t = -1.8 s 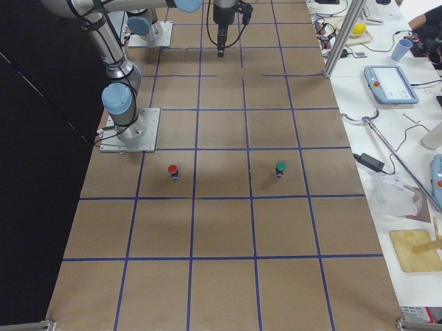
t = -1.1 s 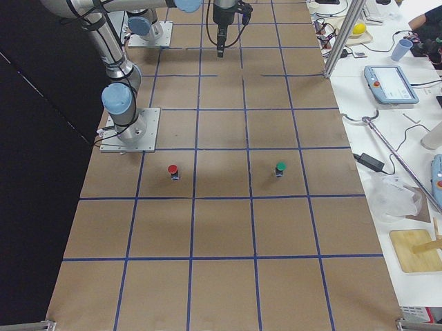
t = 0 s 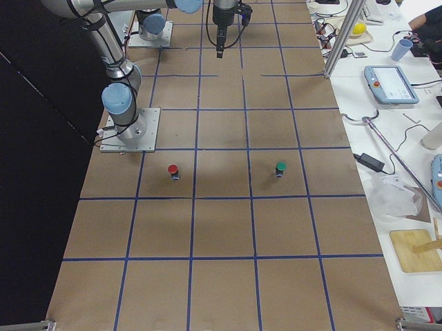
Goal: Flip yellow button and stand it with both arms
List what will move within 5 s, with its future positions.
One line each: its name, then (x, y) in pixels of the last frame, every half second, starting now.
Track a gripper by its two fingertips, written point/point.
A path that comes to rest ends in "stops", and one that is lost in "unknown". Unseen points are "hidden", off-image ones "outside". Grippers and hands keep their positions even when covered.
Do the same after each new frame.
robot's left gripper: outside outside outside/(222, 3) (231, 3)/(221, 8) (230, 7)/(221, 11) (228, 8)/(223, 10) (227, 7)/(224, 9) (226, 6)/(223, 7) outside outside outside
robot's right gripper: (222, 45)/(219, 58) (221, 44)/(219, 57) (222, 44)/(220, 57) (222, 44)/(220, 57) (222, 45)/(220, 58) (222, 45)/(220, 58) (223, 45)/(221, 58) (226, 39)/(220, 53) (233, 27)/(220, 41) (243, 11)/(225, 24) outside/(225, 12)

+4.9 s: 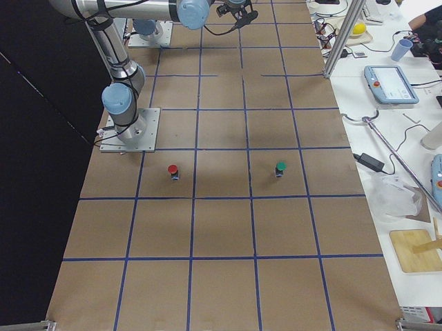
yellow push button: hidden hidden hidden hidden hidden hidden hidden hidden (224, 56) (224, 97) (227, 120)
robot's right gripper: (244, 1)/(226, 13) outside/(221, 8) outside outside outside outside outside (242, 3)/(234, 8) (234, 46)/(229, 54) (230, 91)/(228, 98) (233, 124)/(233, 131)

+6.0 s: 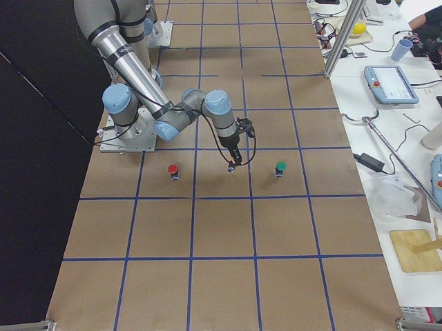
robot's right gripper: (235, 158)/(238, 164) (234, 159)/(237, 166) (232, 161)/(235, 167) (231, 161)/(234, 168) (231, 161)/(233, 168) (229, 158)/(233, 170) (229, 156)/(233, 170) (229, 140)/(229, 158) (233, 110)/(230, 128) (233, 70)/(227, 85) (221, 47)/(216, 61)

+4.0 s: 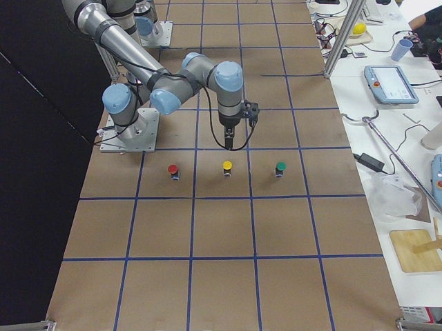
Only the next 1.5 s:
robot's right gripper: (234, 106)/(231, 124) (232, 67)/(226, 82) (220, 46)/(216, 60) (216, 43)/(212, 57)

